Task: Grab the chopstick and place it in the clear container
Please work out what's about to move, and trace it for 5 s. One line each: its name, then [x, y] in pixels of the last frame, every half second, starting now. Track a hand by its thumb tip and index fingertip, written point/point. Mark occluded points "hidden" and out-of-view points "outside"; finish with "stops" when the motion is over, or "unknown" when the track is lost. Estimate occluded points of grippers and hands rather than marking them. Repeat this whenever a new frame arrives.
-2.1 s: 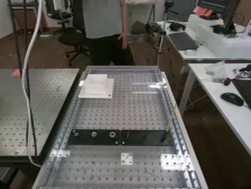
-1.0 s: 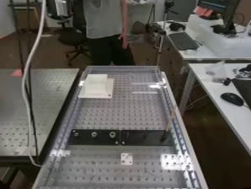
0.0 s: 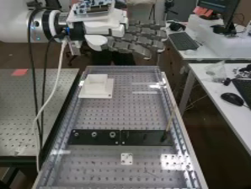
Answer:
white and grey robot hand: [143, 30]/[165, 24] [141, 56]/[175, 59] [147, 80]/[178, 91] [156, 95]/[179, 103] [162, 102]/[182, 108] [166, 106]/[183, 110] [170, 107]/[183, 110] [171, 108]/[183, 109] [169, 111]/[182, 112] [169, 113]/[181, 114] [169, 114]/[180, 116]
human hand, gloved on the left: outside [132, 18]/[136, 25] [134, 21]/[138, 27] [137, 24]/[141, 30] [139, 26]/[143, 31] [141, 28]/[142, 33] [142, 28]/[143, 34] [141, 29]/[143, 35] [141, 30]/[142, 36] stops

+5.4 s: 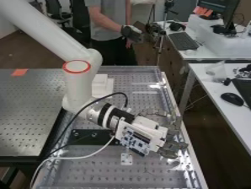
white and grey robot hand: [169, 116]/[179, 117] [169, 117]/[180, 119] [169, 117]/[179, 118] [170, 117]/[178, 118] [170, 117]/[176, 117] [170, 117]/[178, 118] [169, 116]/[178, 118] [169, 115]/[178, 118] [169, 114]/[178, 118] [169, 114]/[175, 117] [169, 114]/[173, 116]

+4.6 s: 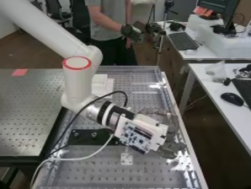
wooden chopstick: [169, 121] [169, 121] [168, 121] [169, 120] [172, 110] [174, 93] [161, 61] [151, 44] [146, 42] [143, 48] [140, 61]
white and grey robot hand: [169, 114]/[174, 116] [169, 114]/[173, 116] [168, 116]/[172, 117] [169, 115]/[172, 116] [172, 108]/[178, 108] [174, 91]/[181, 90] [160, 59]/[166, 55] [150, 42]/[155, 39] [146, 40]/[152, 38] [143, 47]/[148, 44] [138, 63]/[143, 61]
human hand, gloved on the left: [141, 32]/[142, 37] [141, 32]/[142, 37] [141, 31]/[142, 37] [142, 30]/[143, 36] [143, 25]/[144, 30] [140, 15]/[142, 20] [133, 6]/[135, 11] [133, 3]/[135, 8] [134, 3]/[136, 9] [133, 7]/[134, 13] [134, 11]/[132, 18]
human hand, bare on the right: [122, 38]/[127, 48] [122, 38]/[127, 48] [122, 38]/[127, 48] [122, 38]/[128, 48] [123, 38]/[128, 48] [122, 38]/[127, 48] [119, 38]/[124, 47] outside outside outside [126, 31]/[130, 41]

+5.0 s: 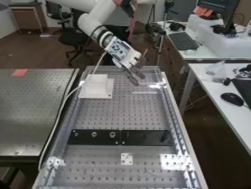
wooden chopstick: [140, 61] [139, 67] [138, 72] [138, 77] [138, 79] [140, 81] [143, 83] stops
white and grey robot hand: [138, 63]/[143, 61] [139, 67]/[144, 66] [139, 72]/[144, 70] [139, 76]/[145, 75] [139, 78]/[145, 77] [139, 78]/[146, 77] [139, 78]/[149, 79] [142, 76]/[155, 80] [148, 70]/[162, 75] [154, 60]/[169, 64] [158, 49]/[175, 51]
human hand, gloved on the left: [134, 11]/[132, 18] [134, 12]/[132, 19] [135, 13]/[133, 21] [136, 15]/[133, 22] [136, 15]/[133, 23] [136, 15]/[133, 23] [137, 15]/[134, 23] [138, 14]/[136, 21] [140, 10]/[138, 18] [142, 7]/[140, 14] [143, 5]/[141, 11]

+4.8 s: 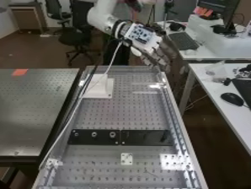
white and grey robot hand: [160, 53]/[176, 56] [156, 43]/[173, 44] [152, 32]/[170, 31] [154, 23]/[174, 25] [153, 23]/[172, 28] [161, 21]/[180, 25] [173, 16]/[193, 16] [175, 16]/[196, 15] [176, 16]/[199, 14] [178, 12]/[200, 10] [178, 10]/[200, 8]
human hand, bare on the right: outside outside outside [134, 33]/[137, 39] outside [169, 35]/[176, 38] [172, 38]/[182, 42] [173, 39]/[183, 42] [173, 40]/[184, 42] [174, 40]/[184, 41] [175, 40]/[184, 40]

